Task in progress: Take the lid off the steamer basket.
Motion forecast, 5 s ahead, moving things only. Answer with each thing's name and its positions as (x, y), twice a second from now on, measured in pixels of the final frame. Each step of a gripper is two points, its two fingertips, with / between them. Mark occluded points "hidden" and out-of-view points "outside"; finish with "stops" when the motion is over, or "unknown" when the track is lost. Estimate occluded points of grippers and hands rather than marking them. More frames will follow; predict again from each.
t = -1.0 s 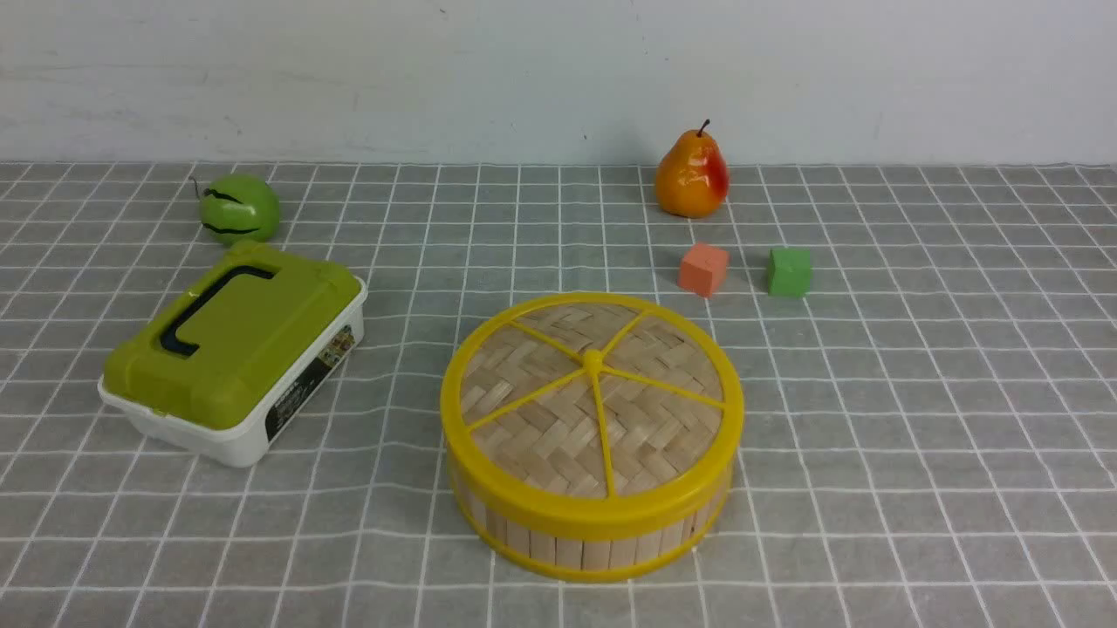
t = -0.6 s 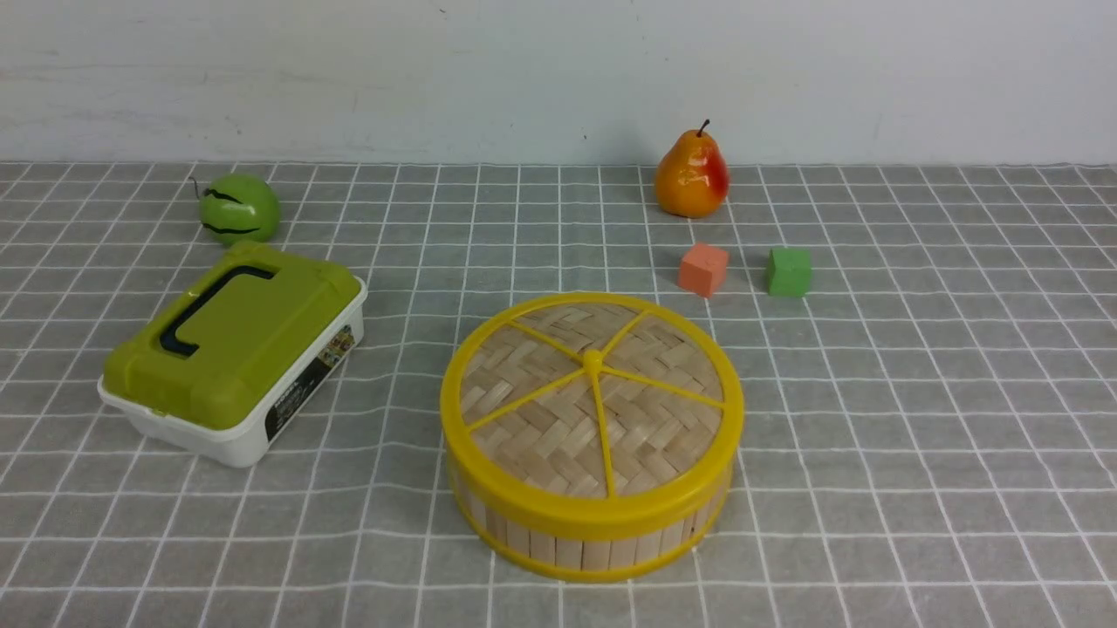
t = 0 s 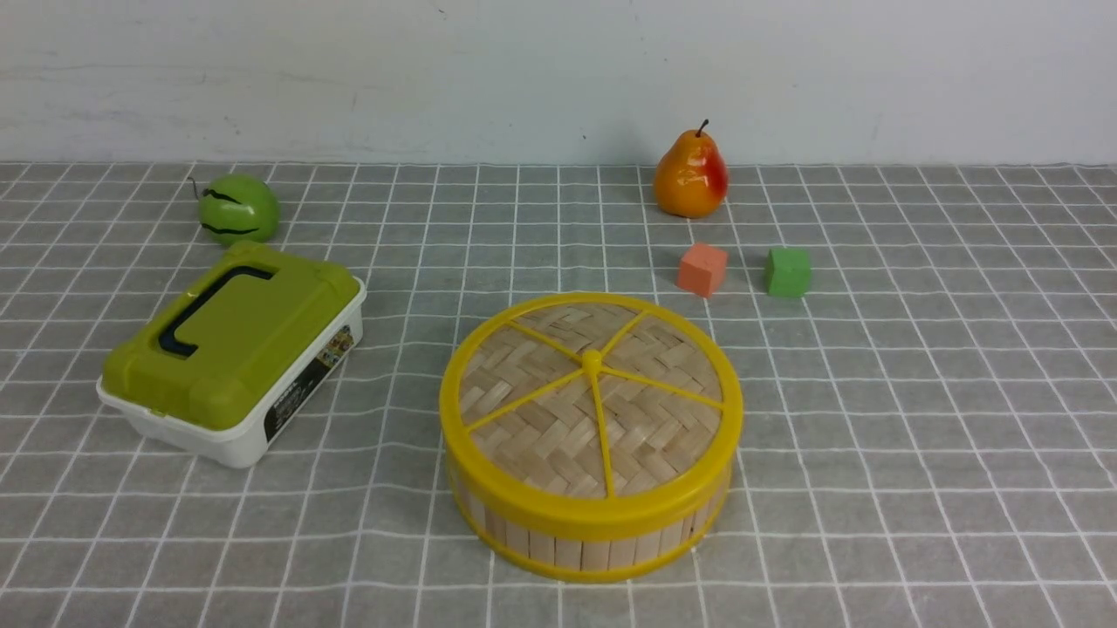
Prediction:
robot's right gripper: outside outside outside outside outside (992, 241)/(994, 240) (682, 226)/(686, 223) (536, 325)/(581, 296) (539, 364)/(573, 342) (549, 352)/(560, 346) (549, 345)/(560, 339)

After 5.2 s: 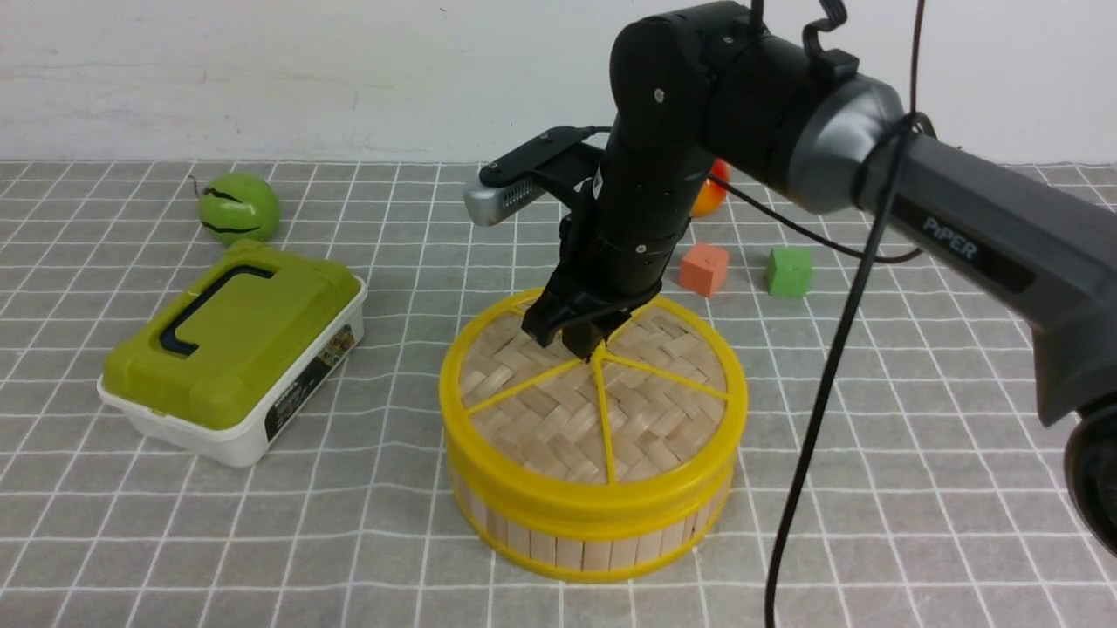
woven bamboo steamer lid with yellow rim: (593, 399) (637, 321) (750, 373) (862, 426) (906, 447) stops
robot's right gripper: (550, 337)/(560, 331) (586, 262)/(597, 255) (867, 183)/(880, 179) (891, 353)/(903, 351) (860, 353)/(903, 350) (1016, 117)/(1065, 114) outside outside outside outside outside

